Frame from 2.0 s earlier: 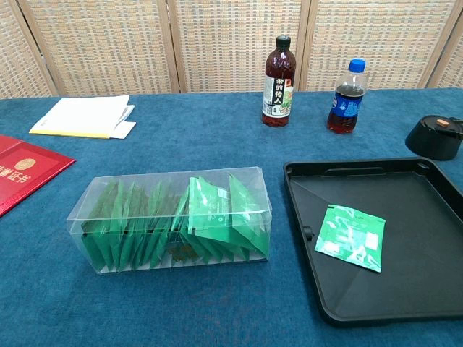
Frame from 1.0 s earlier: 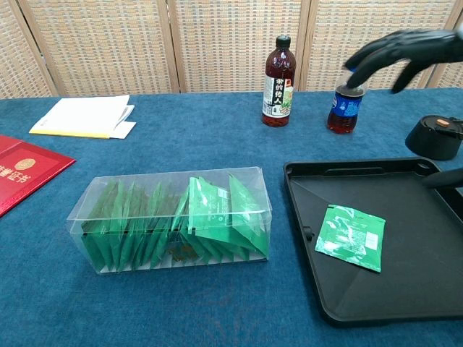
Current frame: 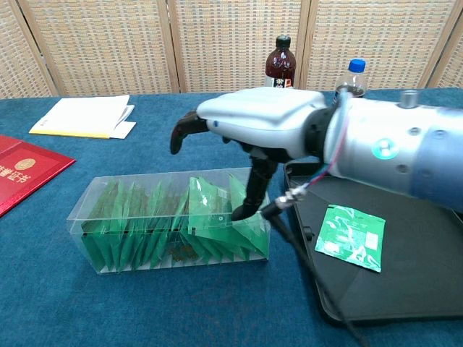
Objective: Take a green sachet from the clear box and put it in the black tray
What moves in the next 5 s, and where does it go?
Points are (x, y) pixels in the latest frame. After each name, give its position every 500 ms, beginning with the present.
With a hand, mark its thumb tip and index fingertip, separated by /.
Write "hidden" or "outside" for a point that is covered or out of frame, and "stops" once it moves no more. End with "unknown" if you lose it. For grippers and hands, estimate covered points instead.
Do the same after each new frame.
clear plastic box with hinged lid: (172, 219) (172, 219) (172, 219) (172, 219) (170, 215) (163, 206) (160, 192) (161, 185) (163, 187) (164, 195) (165, 195)
green tea sachet: (209, 210) (209, 210) (209, 210) (209, 209) (206, 205) (200, 197) stops
five-fingered robot hand: (233, 218)/(174, 152) (212, 225)/(158, 162) (202, 226)/(160, 175) (192, 219)/(166, 183) (180, 200)/(160, 171) (169, 163)/(157, 144) (161, 136)/(150, 118) (150, 125)/(141, 111) (144, 127)/(125, 96) (149, 124)/(94, 42) (172, 159)/(133, 123)

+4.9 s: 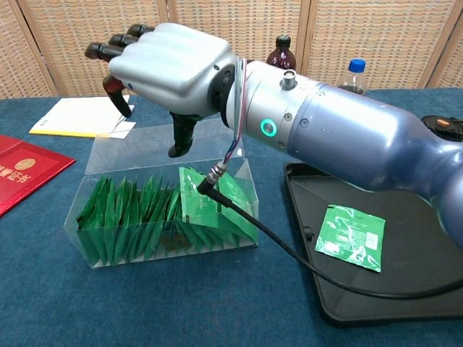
green tea sachet: (199, 198) (199, 198) (199, 198) (198, 199) (198, 199) (199, 199) (200, 199) (201, 199) (207, 199) (217, 200) (224, 200)
five-fingered robot hand: (171, 154)/(129, 115) (177, 178)/(150, 153) (187, 178)/(167, 161) (196, 182)/(181, 170) (200, 186)/(185, 175) (195, 184)/(181, 173) (192, 183)/(179, 173) (194, 184)/(181, 175) (203, 178)/(192, 172) (208, 177)/(201, 174) (211, 177)/(205, 174)

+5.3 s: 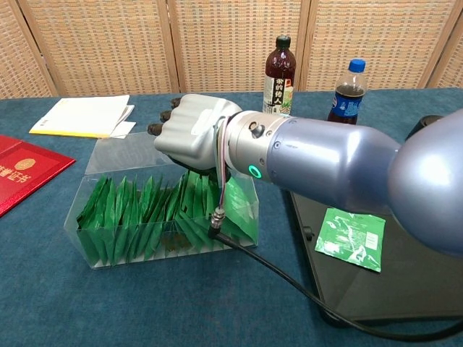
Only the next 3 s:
green tea sachet: (226, 200) (229, 191) (235, 164) (269, 133) (334, 139) (356, 180) (348, 212)
five-fingered robot hand: (211, 176)/(206, 173) (214, 162)/(210, 159) (235, 126)/(232, 123) (290, 91)/(286, 87) (359, 101)/(355, 97) (399, 134)/(361, 101) (419, 147)/(330, 71)

